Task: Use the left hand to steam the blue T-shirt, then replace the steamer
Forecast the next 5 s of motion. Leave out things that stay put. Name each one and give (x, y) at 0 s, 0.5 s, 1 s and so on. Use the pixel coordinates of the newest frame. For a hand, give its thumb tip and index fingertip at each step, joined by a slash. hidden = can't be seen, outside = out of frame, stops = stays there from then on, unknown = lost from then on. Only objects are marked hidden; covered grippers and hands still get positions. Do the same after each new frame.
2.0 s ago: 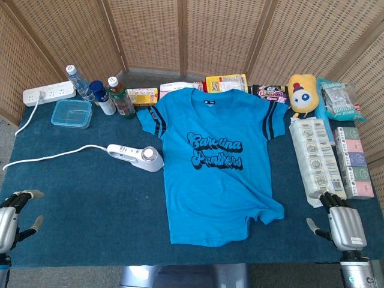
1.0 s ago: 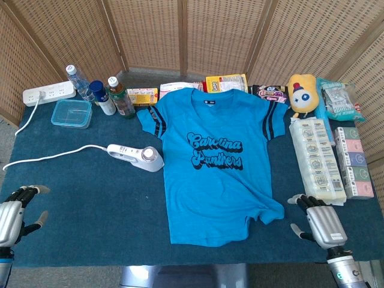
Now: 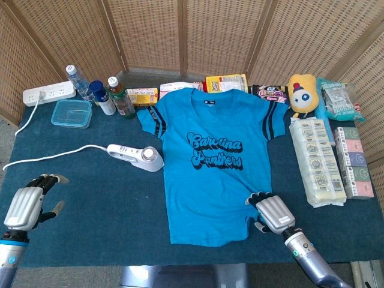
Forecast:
left robot hand: (62, 202)/(68, 181) (61, 203)/(66, 181) (58, 203)/(63, 182) (61, 200)/(67, 179) (67, 186)/(73, 166) (77, 172)/(85, 152) (92, 163)/(102, 141) (111, 160)/(122, 137) (125, 158)/(139, 133) (136, 158)/(148, 136) (136, 162)/(143, 150)
right robot hand: (256, 224)/(246, 203) (259, 222)/(252, 207) (260, 222)/(256, 212) (260, 220)/(258, 211) (259, 218)/(259, 211) (259, 217)/(259, 211) (260, 217)/(261, 211) (261, 216)/(263, 210) (263, 215)/(264, 209) (264, 214)/(265, 208) (265, 212)/(266, 206)

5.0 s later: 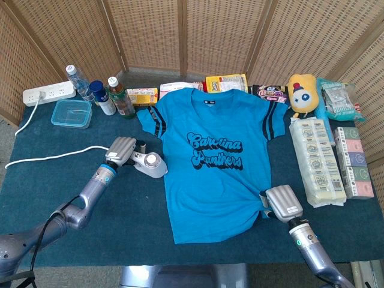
white handheld steamer: (142, 162) (137, 158) (158, 160) (182, 170) (201, 184) (208, 194) (211, 202) (202, 191) (187, 170) (185, 162) (196, 167)
left robot hand: (136, 162)/(143, 150) (130, 160)/(137, 146) (150, 161)/(158, 149) (176, 170)/(184, 160) (195, 184)/(204, 175) (203, 194)/(212, 184) (207, 201)/(216, 192) (198, 190)/(205, 181) (182, 171)/(187, 160) (180, 164)/(184, 150) (191, 170)/(196, 157)
right robot hand: (265, 212)/(266, 206) (263, 212)/(264, 206) (259, 213)/(260, 207) (263, 215)/(265, 209) (262, 218)/(264, 212) (265, 221)/(267, 215) (267, 224)/(267, 217) (267, 224)/(268, 218) (265, 222)/(266, 216) stops

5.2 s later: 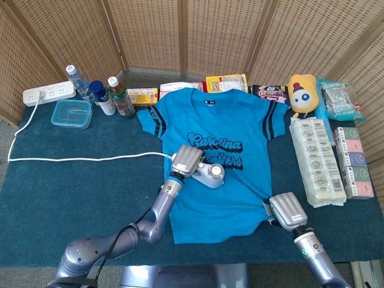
white handheld steamer: (202, 171) (200, 186) (191, 197) (181, 186) (180, 168) (181, 175) (167, 175) (138, 151) (130, 145) (136, 146) (140, 149)
left robot hand: (197, 173)/(202, 161) (194, 186)/(201, 175) (185, 196)/(193, 186) (176, 186)/(183, 175) (175, 170)/(180, 157) (174, 175)/(180, 162) (159, 174)/(166, 162) (130, 153)/(135, 139) (122, 147)/(125, 133) (129, 149)/(132, 135) (133, 151)/(137, 133)
right robot hand: (269, 221)/(270, 215) (264, 222)/(265, 216) (262, 223)/(263, 217) (263, 223)/(265, 217) (265, 223)/(266, 217) (265, 223)/(266, 217) (264, 223)/(265, 217) (263, 223)/(265, 217) (262, 221)/(263, 215) stops

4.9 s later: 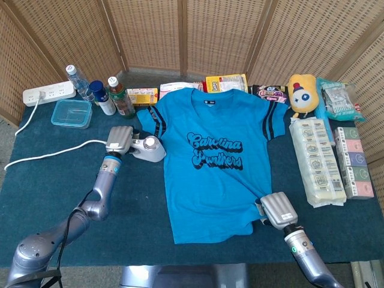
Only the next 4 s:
left robot hand: (133, 151)/(137, 137) (132, 152)/(136, 117) (131, 152)/(139, 116) (135, 155)/(140, 122) (134, 163)/(140, 129) (113, 178)/(118, 142) (87, 185)/(86, 148) (79, 186)/(76, 148) (54, 206)/(48, 168)
right robot hand: (261, 220)/(262, 214) (261, 220)/(262, 214) (260, 220)/(262, 214) (261, 221)/(261, 212) (264, 225)/(260, 201) (266, 223)/(261, 192) (263, 226)/(257, 187) (272, 224)/(268, 184) (290, 213)/(296, 174)

